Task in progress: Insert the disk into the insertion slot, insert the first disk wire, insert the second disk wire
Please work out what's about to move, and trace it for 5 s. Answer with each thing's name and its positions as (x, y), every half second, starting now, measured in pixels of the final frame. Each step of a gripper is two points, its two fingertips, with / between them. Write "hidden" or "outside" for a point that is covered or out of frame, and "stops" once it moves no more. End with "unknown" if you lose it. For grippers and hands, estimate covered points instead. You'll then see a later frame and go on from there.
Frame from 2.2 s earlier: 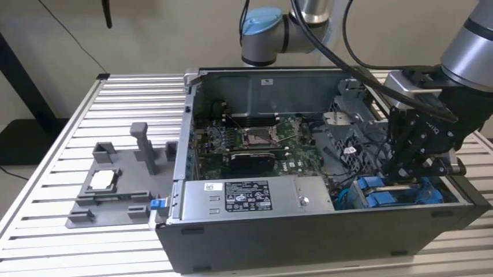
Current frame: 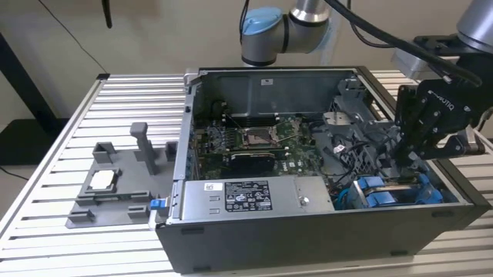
gripper: (396, 157)/(401, 165) (393, 154)/(398, 161) (392, 153)/(397, 160) (386, 149)/(391, 156) (383, 144)/(387, 151) (382, 140)/(386, 146) (378, 138)/(383, 145) (375, 138)/(380, 145) (373, 139)/(378, 146) (372, 140)/(377, 147) (370, 142)/(375, 149)

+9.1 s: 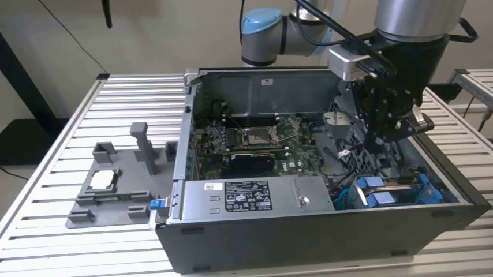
gripper: (369, 148)/(372, 150) (370, 148)/(372, 150) (370, 150)/(376, 155) (370, 151)/(376, 156) (372, 151)/(378, 156) (374, 152)/(377, 154) (375, 153)/(378, 155) (375, 156)/(378, 159) (378, 161)/(380, 163) stops

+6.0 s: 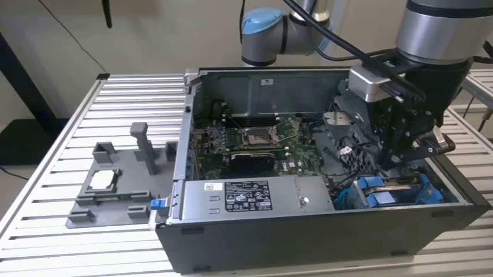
gripper: (383, 164)/(386, 167) (382, 163)/(385, 166) (382, 166)/(384, 169) (383, 168)/(386, 171) (385, 169)/(388, 172) (386, 170)/(388, 173) (389, 172)/(391, 175) stops

